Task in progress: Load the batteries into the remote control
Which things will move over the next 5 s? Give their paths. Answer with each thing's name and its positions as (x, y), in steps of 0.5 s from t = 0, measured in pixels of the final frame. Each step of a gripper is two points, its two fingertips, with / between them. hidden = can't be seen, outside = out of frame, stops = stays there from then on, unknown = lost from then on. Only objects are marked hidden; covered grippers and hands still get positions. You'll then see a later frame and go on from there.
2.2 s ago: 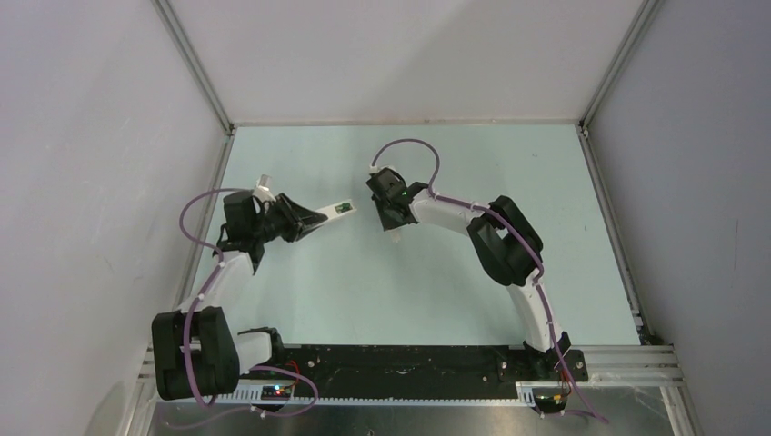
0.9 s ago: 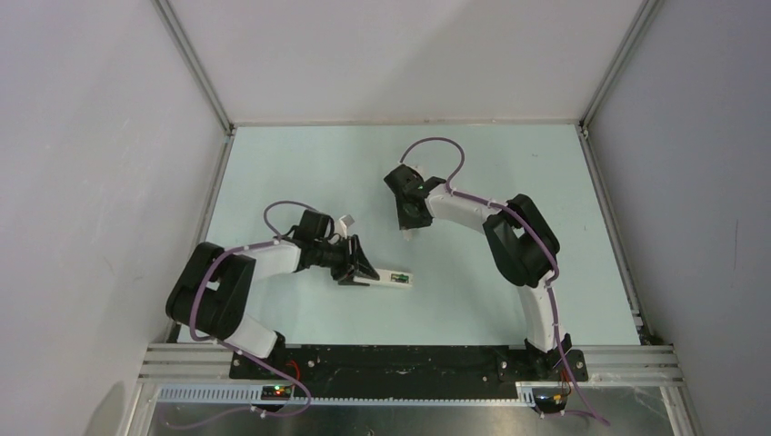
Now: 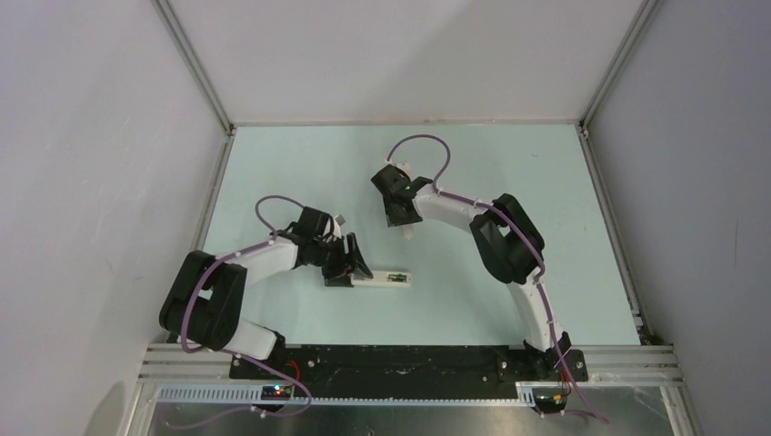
robot's left gripper: (353, 284)/(371, 276) (348, 283)/(366, 276) (340, 282)/(360, 275) (349, 239)/(370, 235) (364, 236)/(383, 233) (363, 233)/(382, 230) (364, 234)/(383, 230) (373, 236)/(392, 234) (384, 234)/(401, 232) (390, 234)/(407, 233) (395, 234)/(407, 233)

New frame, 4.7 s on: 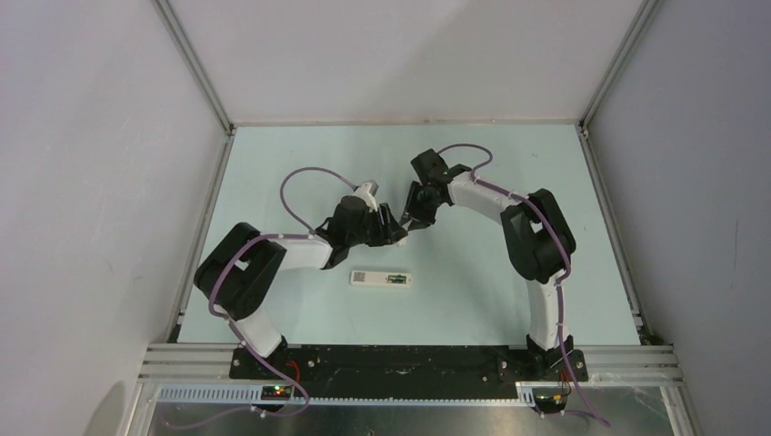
small white battery cover: (405, 234) (405, 232) (405, 231) (406, 233) (408, 253) (410, 271) (411, 277) (411, 274) (415, 269) (420, 265) (422, 263)
robot's left gripper: (394, 233)/(407, 232) (399, 234)/(405, 233) (401, 239)/(405, 238) (406, 242)/(406, 242) (407, 263)/(407, 263) (406, 285)/(406, 285) (405, 285)/(405, 285) (406, 280)/(406, 280) (384, 243)/(394, 257) (371, 252)/(375, 280) (375, 256)/(374, 282)
robot's right gripper: (401, 225)/(409, 228) (402, 226)/(409, 230) (400, 225)/(406, 229) (397, 221)/(415, 233) (417, 240)/(431, 242) (407, 267)/(413, 262) (411, 273)/(416, 269) (412, 269)/(412, 269) (417, 261)/(417, 261) (425, 260)/(425, 260) (427, 259)/(427, 259)

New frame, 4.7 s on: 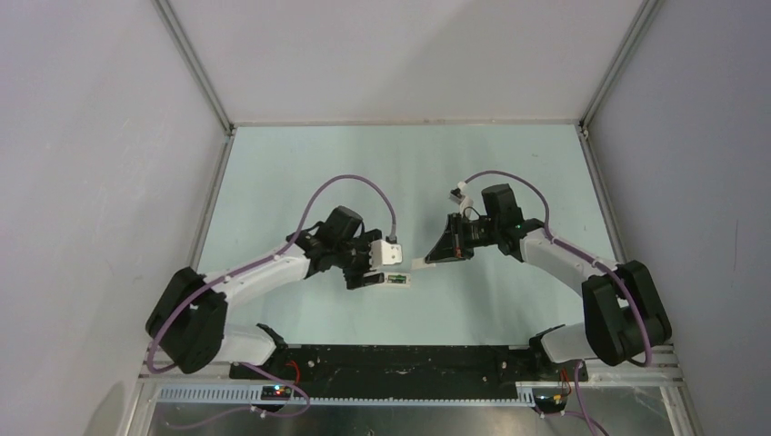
white remote control: (381, 278) (381, 278) (381, 278) (381, 278) (382, 276) (388, 265) stops
robot's left gripper: (373, 255)/(374, 282) (376, 257)/(374, 283) (377, 261)/(375, 285) (374, 272)/(372, 283) (377, 270)/(376, 278) (382, 264)/(382, 274) stops
robot's right gripper: (427, 259)/(427, 259) (428, 258)/(428, 258) (433, 253)/(433, 253) (436, 251)/(436, 251) (437, 254)/(437, 254) (425, 251)/(425, 251) (418, 249)/(418, 249) (412, 251)/(412, 251) stops

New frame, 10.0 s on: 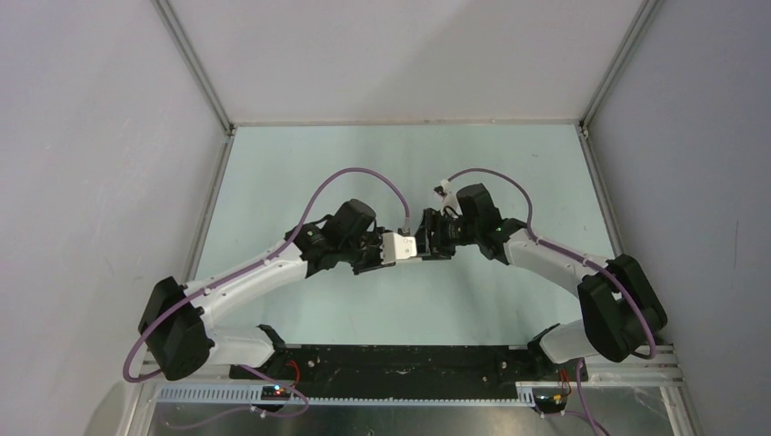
robot's right gripper: (403, 253)/(414, 256) (406, 253)/(410, 254) (406, 253)/(409, 254) (401, 252)/(404, 254) (396, 252)/(400, 254) (394, 253)/(401, 255) (392, 253)/(399, 255) (390, 251)/(396, 252) (383, 249)/(390, 250) (383, 249)/(387, 250) (380, 245)/(393, 247)

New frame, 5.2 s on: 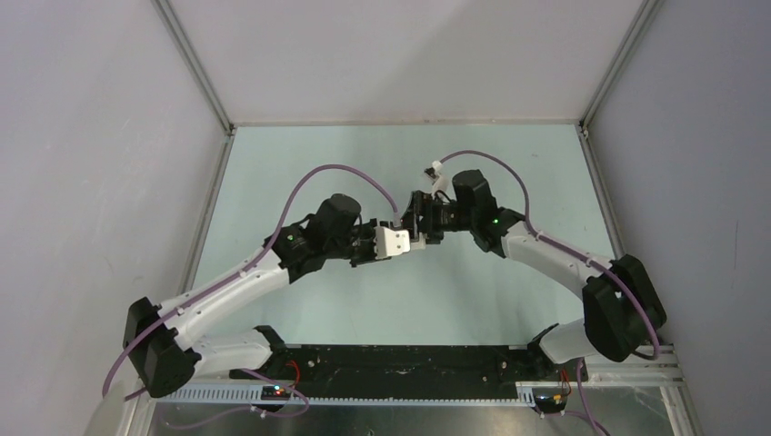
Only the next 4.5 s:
white remote control: (393, 245) (392, 241) (391, 236) (388, 232) (381, 228) (380, 225) (379, 223) (421, 226) (463, 231) (482, 235)
robot's left gripper: (385, 241)/(386, 251) (383, 237)/(383, 247) (382, 224)/(380, 233) (382, 226)/(379, 234) (374, 216)/(370, 223) (374, 212)/(370, 218) (377, 203)/(366, 223) (364, 222)/(360, 250) (354, 226)/(379, 257) (366, 263)/(398, 282)
robot's right gripper: (387, 237)/(402, 240) (407, 221)/(421, 231) (412, 222)/(425, 233) (397, 230)/(402, 232) (390, 234)/(392, 238) (383, 230)/(383, 236) (381, 230)/(380, 235) (414, 221)/(422, 226) (470, 244)/(483, 246) (470, 243)/(500, 246)

